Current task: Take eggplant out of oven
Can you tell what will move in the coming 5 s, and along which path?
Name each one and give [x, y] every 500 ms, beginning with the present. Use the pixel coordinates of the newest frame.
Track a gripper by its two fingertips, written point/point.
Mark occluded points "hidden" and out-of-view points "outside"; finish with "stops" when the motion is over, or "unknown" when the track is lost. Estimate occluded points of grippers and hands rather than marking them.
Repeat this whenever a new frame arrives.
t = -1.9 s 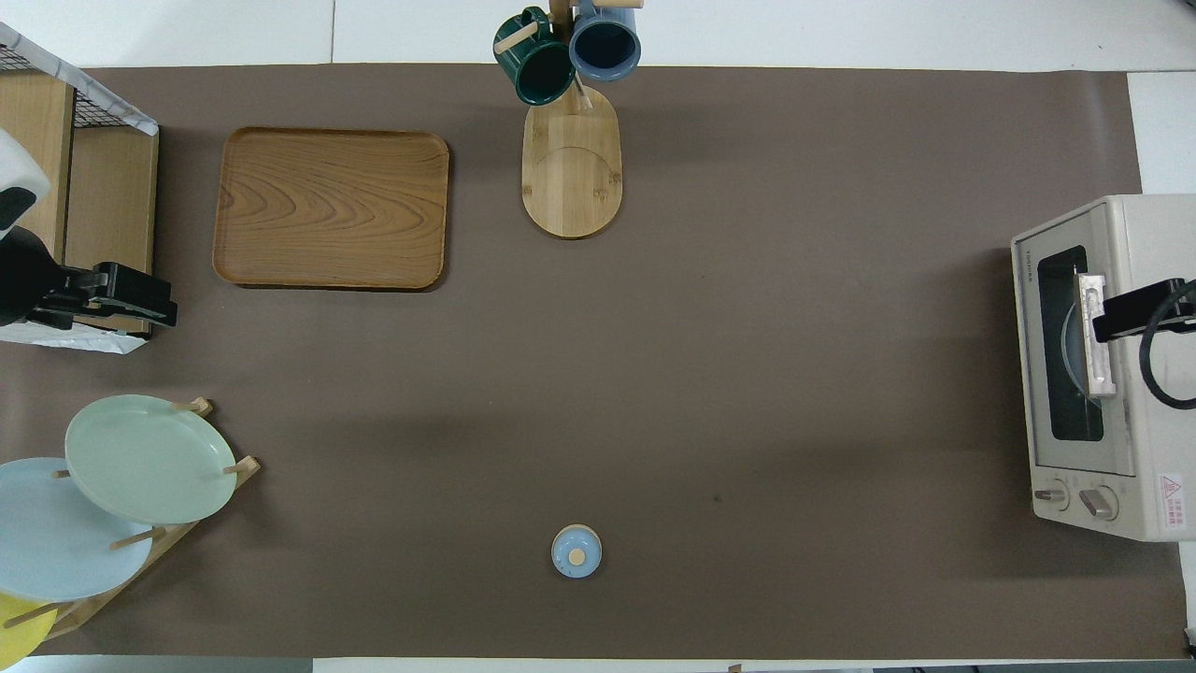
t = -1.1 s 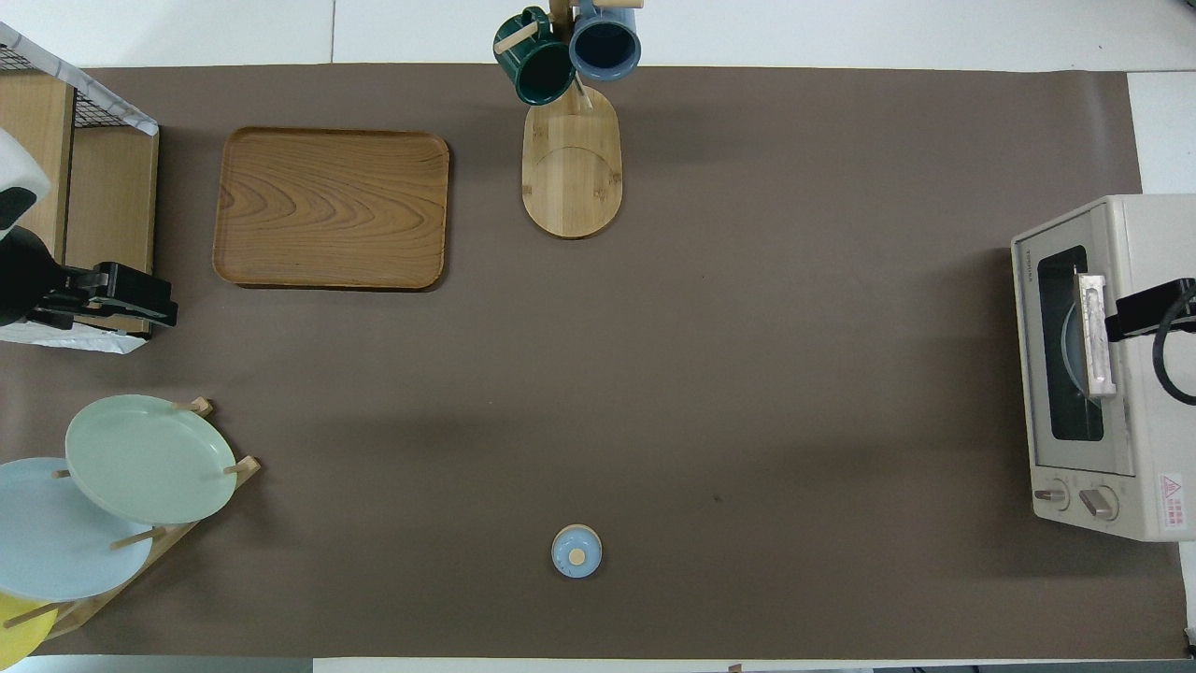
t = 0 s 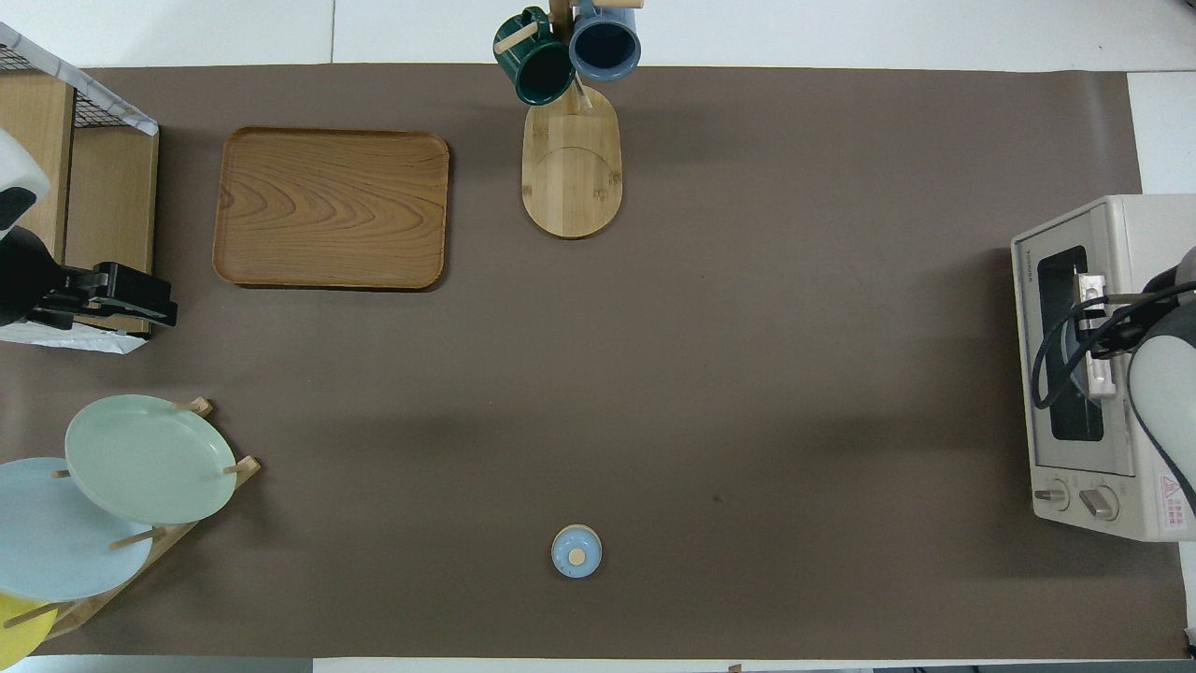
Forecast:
toaster oven door: [1074, 342] [1074, 342] [1074, 342] [1069, 342] [1043, 342] [1016, 344] [979, 349] [969, 351] stops
robot's right gripper: [1102, 345]/[1101, 345] [1092, 345]/[1091, 345] [1108, 346]/[1107, 346] [1089, 344]/[1088, 344] [1043, 344]/[1042, 344] [948, 345]/[947, 345] [902, 347]/[901, 347] [892, 341]/[891, 341] [960, 305]/[927, 305] [1009, 333]/[967, 331] [987, 346]/[985, 347]

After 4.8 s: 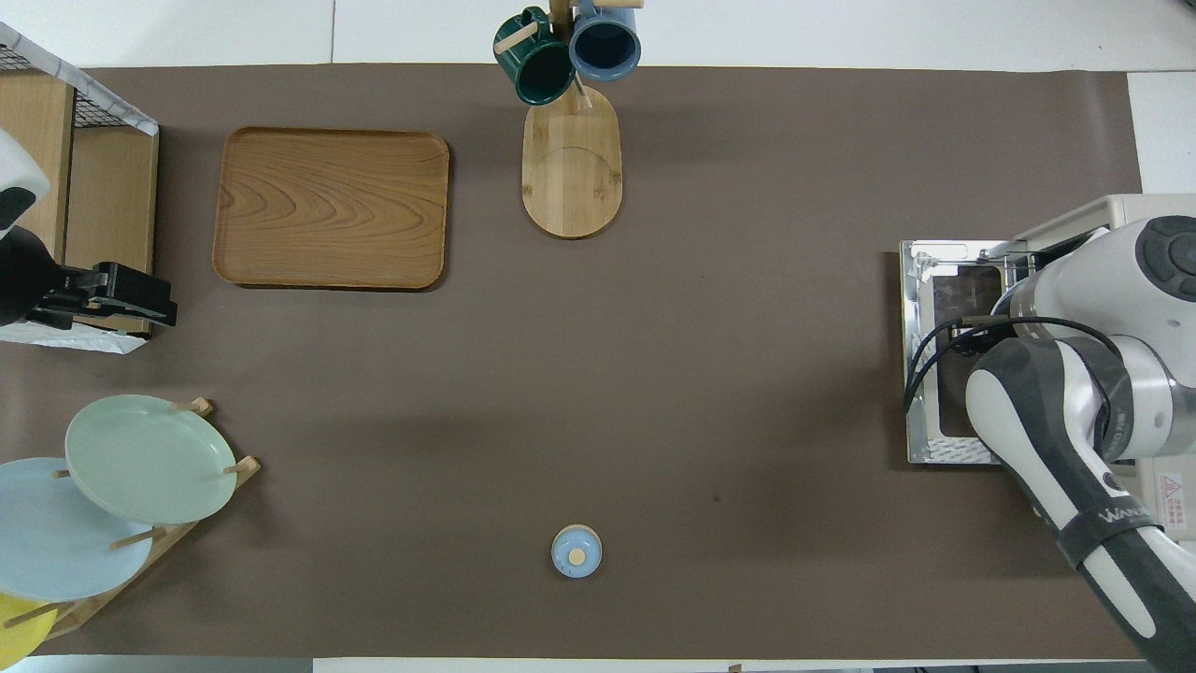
toaster oven door: [968, 351] [968, 351] [968, 351] [968, 351] [968, 351] [968, 351] [968, 351] [968, 351] [970, 350] [1005, 346] [1044, 343]
light blue plate: hidden hidden hidden [620, 351] hidden [587, 355] stops
dark purple eggplant: hidden hidden hidden [650, 363] hidden [613, 372] [613, 372] [613, 372] hidden [615, 378] [614, 378]
robot's left gripper: [164, 312]/[65, 316] [162, 312]/[63, 316] [160, 310]/[60, 315] [150, 308]/[50, 314] [151, 305]/[51, 311] [204, 301]/[111, 303] [440, 305]/[360, 307] [620, 352]/[552, 348] [648, 370]/[585, 364] [635, 368]/[598, 364] [623, 362]/[598, 359]
robot's right gripper: [992, 345]/[965, 345] [950, 330]/[948, 330] [712, 324]/[711, 324] [553, 345]/[552, 345] [549, 325]/[520, 318] [733, 284]/[723, 283] [837, 343]/[837, 343] [884, 348]/[884, 348] [896, 345]/[895, 345] [957, 337]/[956, 337] [1062, 349]/[1061, 349]

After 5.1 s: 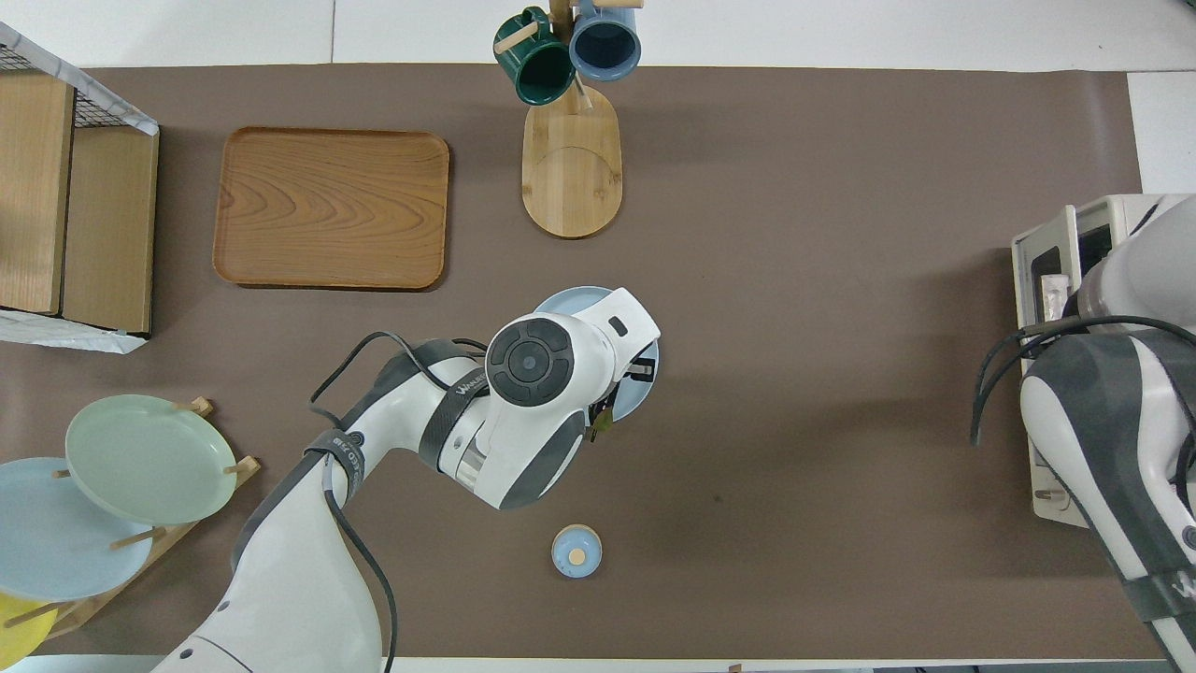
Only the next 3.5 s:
dark purple eggplant: [613, 378] [534, 313] [369, 244] [315, 215] [335, 217] stops
robot's left gripper: [619, 359]/[594, 356] [536, 293]/[509, 295] [322, 226]/[296, 229] [333, 210]/[309, 211] [341, 210]/[300, 212] [293, 196]/[221, 200] [177, 254]/[81, 261] [170, 313]/[69, 324]
robot's right gripper: [1073, 359]/[1070, 359] [1087, 367]/[1061, 371] [1133, 339]/[1039, 348] [1141, 322]/[1045, 331] [1137, 310]/[1042, 317] [1174, 308]/[1075, 313] [1175, 302]/[1076, 308] [1177, 298]/[1077, 304]

